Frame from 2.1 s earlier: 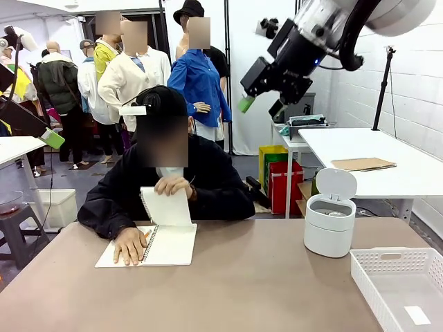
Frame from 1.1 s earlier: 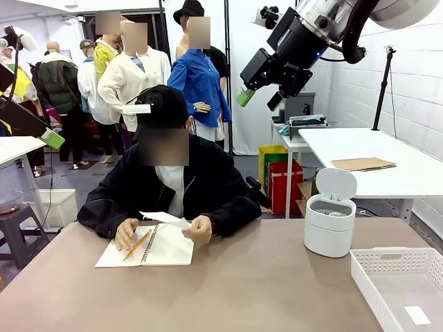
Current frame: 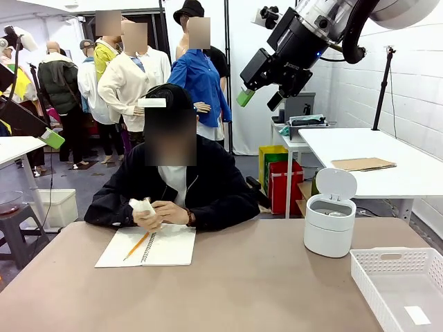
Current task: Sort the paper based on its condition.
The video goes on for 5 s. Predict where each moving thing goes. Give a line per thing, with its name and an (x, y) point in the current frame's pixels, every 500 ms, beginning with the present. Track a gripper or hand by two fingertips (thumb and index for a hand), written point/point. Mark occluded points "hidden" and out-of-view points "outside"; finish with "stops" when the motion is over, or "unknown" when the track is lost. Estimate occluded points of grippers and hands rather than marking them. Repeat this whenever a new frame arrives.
white sheet of paper: (143, 209) (147, 210) (165, 207) (193, 215) (228, 231) (250, 257) (254, 262) stops
white sheet of paper: (171, 244) (171, 244) (171, 244) (171, 244) (171, 244) (171, 244) (171, 244) (167, 243) (156, 239) (147, 236) (147, 236)
spiral notebook: (148, 246) (148, 246) (148, 246) (148, 246) (148, 246) (148, 246) (148, 246) (144, 245) (133, 243) (124, 242) (124, 242)
orange pencil: (138, 245) (138, 245) (138, 245) (138, 245) (138, 245) (138, 245) (138, 245) (136, 237) (133, 216) (133, 203) (145, 225)
hand on the left: (147, 213)/(160, 219) (140, 202)/(156, 214) (151, 195)/(171, 211) (139, 200)/(165, 219) (125, 209)/(147, 222) (125, 215)/(142, 220) (130, 222)/(135, 229) (135, 222)/(133, 233) (134, 207)/(140, 221) (137, 201)/(147, 215) (152, 226)/(156, 234)
hand on the right: (154, 207)/(152, 205) (156, 202)/(149, 200) (162, 201)/(156, 204) (186, 209)/(180, 210) (214, 223)/(214, 236) (199, 226)/(197, 231) (187, 228)/(184, 237) (182, 228)/(179, 239) (175, 227)/(171, 240) (169, 226)/(165, 241) (171, 229)/(167, 241)
robot's right gripper: (269, 110)/(240, 104) (269, 110)/(240, 104) (269, 110)/(240, 104) (269, 110)/(240, 104) (269, 110)/(240, 104) (269, 110)/(240, 104) (270, 116)/(241, 110) (274, 163)/(241, 157) (280, 210)/(247, 212) (285, 246)/(253, 254) (281, 245)/(251, 255)

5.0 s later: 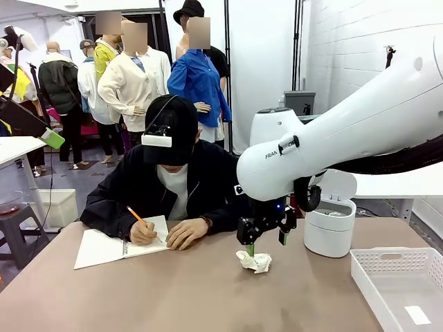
white sheet of paper: (254, 262) (255, 262) (256, 262) (257, 263) (258, 265) (258, 265) (259, 265) (268, 245) (282, 213) (306, 198) (330, 183)
robot's right gripper: (281, 245)/(251, 255) (264, 251)/(239, 260) (257, 255)/(237, 265) (259, 257)/(240, 270) (263, 263)/(245, 277) (262, 263)/(244, 277) (260, 266)/(247, 276) (258, 264)/(252, 268) (280, 216)/(274, 220) (310, 189)/(305, 193) (328, 187)/(322, 192)

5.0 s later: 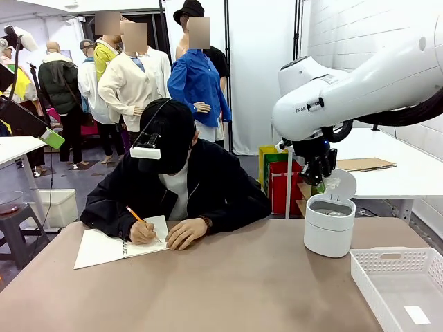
white sheet of paper: (330, 183) (337, 190) (336, 195) (331, 214) stops
white sheet of paper: (147, 236) (147, 236) (147, 236) (148, 236) (155, 239) (161, 241) (166, 242) (163, 236) (160, 229) (159, 217) (160, 219)
spiral notebook: (124, 242) (124, 242) (124, 242) (125, 242) (132, 243) (139, 244) (145, 245) stops
orange pencil: (144, 224) (142, 225) (141, 225) (140, 226) (135, 234) (130, 242) (127, 248) stops
hand on the left: (152, 226)/(156, 234) (151, 226)/(154, 235) (149, 226)/(153, 235) (148, 227)/(151, 237) (145, 234)/(145, 244) (143, 240)/(140, 252) (141, 245)/(136, 258) stops
hand on the right: (170, 229)/(166, 241) (170, 229)/(166, 241) (170, 229)/(166, 241) (169, 230)/(165, 242) (164, 233)/(160, 246) (159, 237)/(154, 251) (157, 239)/(153, 253) (164, 237)/(164, 243) (172, 234)/(176, 233) (171, 226)/(178, 223) (170, 224)/(178, 223)
robot's right gripper: (328, 187)/(322, 192) (337, 194)/(331, 199) (338, 191)/(328, 200) (342, 185)/(322, 201) (328, 185)/(307, 200) (330, 184)/(309, 199) (331, 184)/(309, 199) (312, 176)/(289, 187) (286, 154)/(261, 160) (265, 120)/(238, 120) (255, 108)/(229, 108)

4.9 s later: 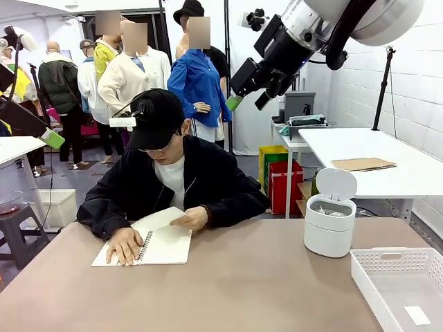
white sheet of paper: (159, 221) (167, 214) (158, 209) (149, 205) (155, 204) (183, 206) (211, 209) (244, 249) (256, 258) stops
orange pencil: (127, 248) (127, 248) (127, 248) (127, 248) (127, 248) (127, 248) (127, 248) (127, 248) (127, 248) (125, 243) (122, 231)
hand on the left: (142, 245)/(137, 258) (142, 245)/(137, 258) (141, 227)/(142, 238) (140, 209)/(147, 219) (140, 199)/(150, 207) (141, 199)/(152, 208) (142, 199)/(153, 208) (130, 196)/(142, 205) (123, 241)/(111, 250) (130, 242)/(124, 254) (129, 231)/(130, 239)
hand on the right: (170, 223)/(177, 222) (171, 226)/(180, 225) (166, 213)/(169, 211) (160, 201)/(159, 196) (165, 195)/(160, 189) (184, 199)/(181, 194) (202, 203)/(201, 199) (212, 239)/(223, 241) (178, 248)/(181, 255) (158, 221)/(155, 223) (150, 221)/(150, 225)
robot's right gripper: (256, 109)/(229, 108) (254, 110)/(229, 110) (256, 112)/(230, 113) (256, 112)/(230, 113) (256, 112)/(230, 113) (256, 112)/(230, 113) (256, 112)/(230, 113) (256, 112)/(230, 113) (256, 112)/(230, 113) (256, 112)/(230, 113) (269, 127)/(241, 125)

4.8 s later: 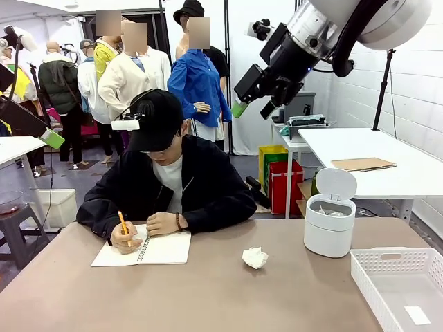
spiral notebook: (145, 245) (145, 245) (145, 245) (145, 245) (127, 247) (121, 247) stops
orange pencil: (125, 230) (118, 232) (127, 235) (138, 238) (117, 212) (135, 223) (144, 228) (147, 228) (146, 228) (144, 228) (143, 229)
hand on the left: (133, 230)/(132, 238) (123, 233)/(127, 241) (136, 235)/(131, 247) (151, 233)/(141, 248) (122, 209)/(125, 226) (139, 223)/(147, 234) (150, 228)/(156, 236) (153, 228)/(158, 236) (152, 228)/(157, 236) (151, 229)/(155, 237) (150, 230)/(154, 237)
hand on the right: (151, 219)/(147, 222) (148, 225)/(154, 230) (187, 213)/(191, 217) (195, 204)/(196, 210) (173, 221)/(167, 230) (168, 227)/(159, 238) stops
robot's right gripper: (262, 118)/(234, 116) (284, 149)/(256, 151) (282, 179)/(254, 180) (277, 204)/(251, 205) (276, 224)/(250, 227) (270, 229)/(245, 234) (271, 230)/(246, 235) (268, 239)/(245, 249) (265, 247)/(243, 257) (263, 253)/(241, 264) (261, 255)/(239, 265)

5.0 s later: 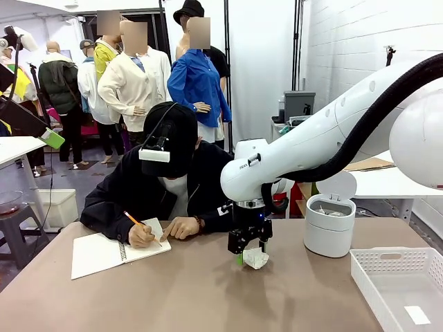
white sheet of paper: (255, 258) (257, 258) (256, 256) (250, 251) (255, 228) (269, 207) (295, 193) (326, 182) (343, 176) (342, 180) (341, 182)
orange pencil: (143, 229) (142, 229) (140, 229) (139, 229) (137, 230) (136, 230) (134, 230) (133, 230) (126, 231) (134, 228) (135, 228)
hand on the left: (150, 230)/(154, 237) (149, 229)/(153, 237) (147, 229)/(151, 237) (145, 230)/(149, 238) (144, 230)/(148, 239) (142, 231)/(146, 239) (141, 231)/(145, 239) (140, 231)/(143, 239) (133, 232)/(135, 240) (138, 226)/(143, 236) (139, 227)/(144, 236)
robot's right gripper: (261, 255)/(239, 265) (260, 257)/(241, 266) (256, 261)/(245, 266) (249, 257)/(236, 261) (252, 233)/(238, 237) (258, 212)/(250, 215) (295, 188)/(285, 190) (329, 180)/(320, 182) (339, 179)/(330, 182) (338, 181)/(329, 185) (335, 182)/(328, 186)

